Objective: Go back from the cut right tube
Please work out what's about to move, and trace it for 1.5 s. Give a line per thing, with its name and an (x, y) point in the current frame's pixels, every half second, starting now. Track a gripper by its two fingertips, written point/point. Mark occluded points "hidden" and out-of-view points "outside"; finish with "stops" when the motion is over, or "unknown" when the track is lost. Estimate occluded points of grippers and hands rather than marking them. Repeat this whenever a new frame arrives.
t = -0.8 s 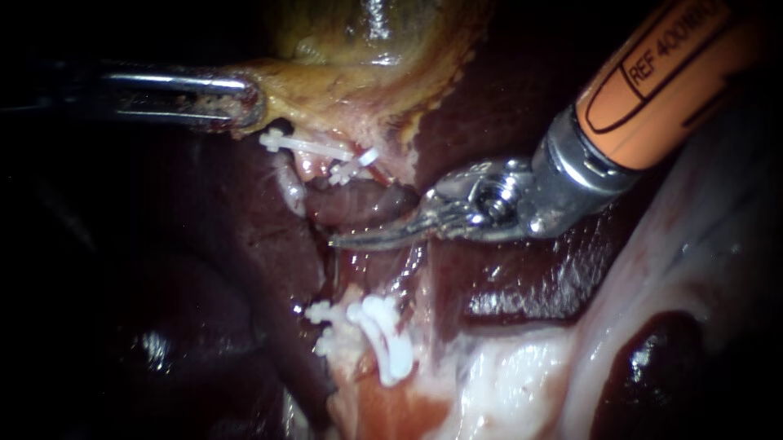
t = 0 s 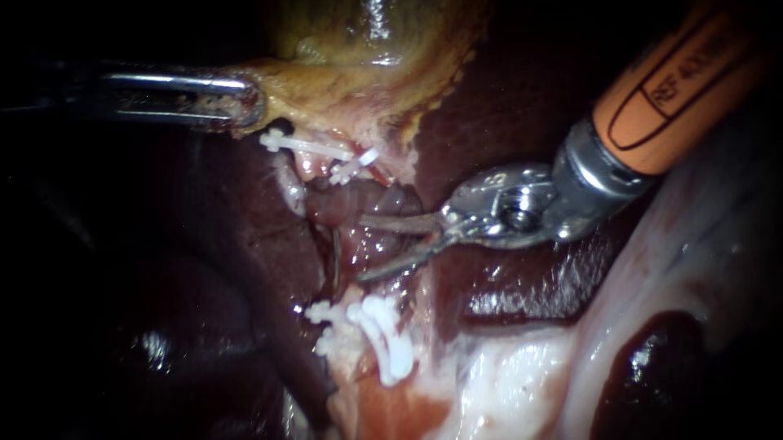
yellow-green gallbladder: (365, 66) (367, 67) (372, 74) (377, 81)
left gripper: (258, 90)/(256, 120) (263, 93)/(260, 123) (289, 113)/(285, 141) (318, 137)/(313, 161)
right gripper: (358, 220)/(358, 277) (456, 224)/(458, 292) (498, 224)/(499, 291) (500, 225)/(502, 292)

